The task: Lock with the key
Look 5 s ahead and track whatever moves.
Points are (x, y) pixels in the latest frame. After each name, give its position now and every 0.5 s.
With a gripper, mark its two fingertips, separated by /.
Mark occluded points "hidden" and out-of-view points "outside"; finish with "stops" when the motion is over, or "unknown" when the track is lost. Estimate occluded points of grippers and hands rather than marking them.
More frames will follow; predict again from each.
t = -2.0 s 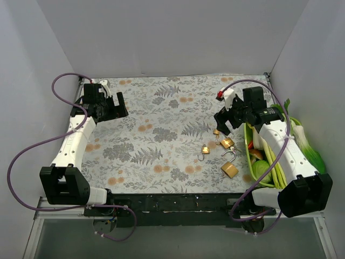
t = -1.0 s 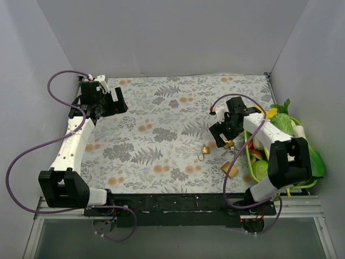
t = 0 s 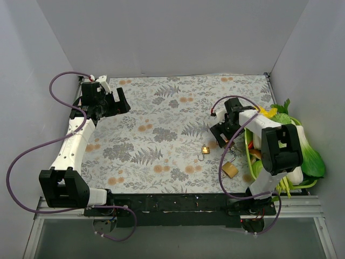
long-shackle brass padlock: (226, 142) (226, 142) (222, 138) (208, 128) (186, 133) (181, 137) stops
small keys on ring: (234, 149) (234, 149) (230, 146) (220, 139) hidden hidden hidden hidden hidden hidden (195, 153)
robot's left gripper: (112, 111)/(130, 107) (112, 111)/(130, 107) (115, 108)/(133, 105) (135, 112)/(146, 119) (164, 122)/(168, 140) (172, 129)/(173, 139) (172, 133)/(173, 140) (172, 132)/(173, 140) (171, 131)/(172, 138) (171, 136)/(171, 138) (171, 135)/(171, 138)
robot's right gripper: (221, 146)/(233, 138) (223, 146)/(231, 140) (220, 142)/(227, 136) (208, 137)/(213, 130) (191, 147)/(191, 136) (186, 150)/(184, 138) stops

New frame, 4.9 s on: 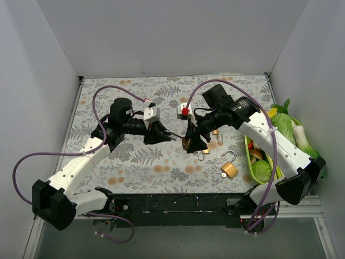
long-shackle brass padlock: (181, 139) (181, 139) (180, 137) (180, 131) (179, 131) (179, 131) (178, 131) (178, 135) (179, 136) stops
small keys on ring: (195, 153) (195, 153) (194, 148) (193, 137) hidden hidden (194, 145) (192, 146) hidden (192, 148) (193, 148)
robot's left gripper: (171, 134)/(171, 139) (170, 137)/(170, 139) (170, 137)/(171, 138) (170, 130)/(170, 131) (169, 131)/(169, 133) (170, 130)/(170, 131) (169, 130)/(169, 131) (171, 136)/(171, 137) (173, 138)/(173, 139) (175, 139)/(175, 140) (177, 140)/(177, 142)
robot's right gripper: (186, 151)/(185, 139) (186, 151)/(184, 139) (184, 149)/(184, 132) (192, 147)/(194, 129) (186, 147)/(185, 128) (181, 139)/(181, 137) (181, 139)/(180, 136) (181, 144)/(180, 142) stops

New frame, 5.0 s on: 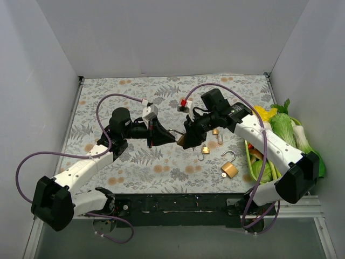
long-shackle brass padlock: (180, 138) (187, 149) (173, 139) (166, 129) (165, 128) (166, 125) (154, 108) (141, 98) (139, 110) (139, 115) (139, 117)
small keys on ring: (194, 148) (198, 158) (183, 145) (179, 137) (176, 140) (178, 134) (177, 134) (179, 123) (177, 111) (178, 103) (180, 101)
robot's left gripper: (177, 141)/(177, 142) (181, 153)/(181, 154) (167, 137)/(167, 138) (158, 127)/(158, 128) (158, 127)/(158, 129) (158, 124)/(158, 125) (146, 106)/(146, 107) (135, 99)/(135, 99) (133, 109)/(134, 110) (133, 115)/(134, 115) (133, 117)/(134, 117)
robot's right gripper: (180, 146)/(181, 143) (171, 150)/(171, 146) (174, 138)/(174, 123) (182, 139)/(182, 124) (179, 137)/(178, 128) (177, 135)/(176, 132) (180, 134)/(180, 134) (181, 119)/(181, 119) (178, 107)/(178, 107) (180, 97)/(180, 97) (183, 93)/(183, 93)

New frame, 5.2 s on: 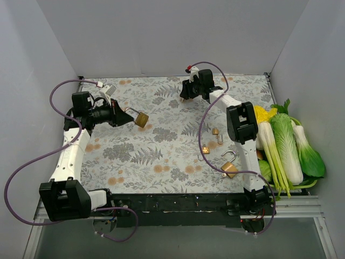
long-shackle brass padlock: (139, 118) (142, 119) (145, 121) (146, 124) (146, 123) (148, 120) hidden hidden hidden hidden hidden
robot's left gripper: (133, 118)/(134, 118) (134, 117)/(135, 117) (139, 121)/(139, 121) (139, 124)/(140, 124) (139, 124)/(140, 124) (137, 123)/(142, 121) (120, 114)/(131, 109) (114, 117)/(128, 112) (114, 118)/(129, 114) stops
robot's right gripper: (181, 96)/(186, 93) (175, 92)/(182, 83) (155, 135)/(158, 118) (147, 136)/(152, 118) (147, 132)/(151, 118) (148, 131)/(152, 120) (167, 106)/(176, 102) (167, 106)/(176, 104) (166, 98)/(175, 97) stops

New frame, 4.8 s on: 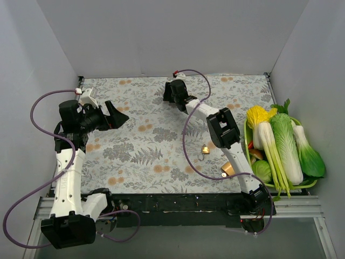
large brass padlock: (230, 166) (230, 166) (230, 166) (230, 166) (230, 166) (230, 166) (230, 166) (226, 165) (202, 161) (180, 159) (172, 172)
robot's left gripper: (113, 118)/(128, 116) (112, 117)/(128, 117) (112, 108)/(127, 109) (115, 107)/(130, 109) (119, 109)/(132, 113) (119, 108)/(132, 113) (120, 108)/(132, 112) (119, 108)/(132, 112) (125, 112)/(135, 116) (142, 122)/(145, 138) (162, 146)/(157, 165)
robot's right gripper: (165, 96)/(174, 96) (164, 96)/(176, 96) (160, 80)/(175, 76) (195, 115)/(208, 102) (223, 170)/(232, 157) (229, 179)/(236, 165) (228, 177)/(235, 164) (230, 176)/(233, 168) (220, 165)/(221, 155) (188, 167)/(181, 156) (185, 177)/(175, 168)

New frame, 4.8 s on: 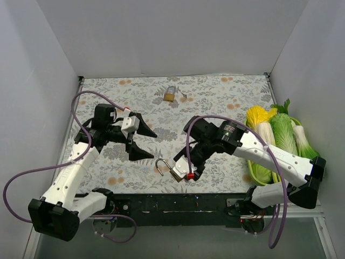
large brass padlock: (172, 172) (172, 172) (172, 173) (166, 164) (164, 146) (165, 138) (166, 134) (167, 135) (168, 137) stops
robot's left gripper: (157, 137)/(154, 156) (166, 157)/(160, 171) (166, 169)/(164, 171) (167, 162)/(167, 164) (162, 140)/(162, 141) (164, 132)/(164, 134) (164, 129)/(165, 130) (164, 130)/(165, 132) (156, 127)/(159, 136) (157, 136)/(157, 138) (158, 139)/(158, 140)
robot's right gripper: (185, 176)/(175, 166) (184, 176)/(174, 168) (183, 176)/(172, 168) (185, 172)/(173, 156) (187, 150)/(185, 132) (171, 150)/(170, 133) (165, 147)/(164, 138) (163, 143)/(163, 140) (169, 146)/(170, 143) stops

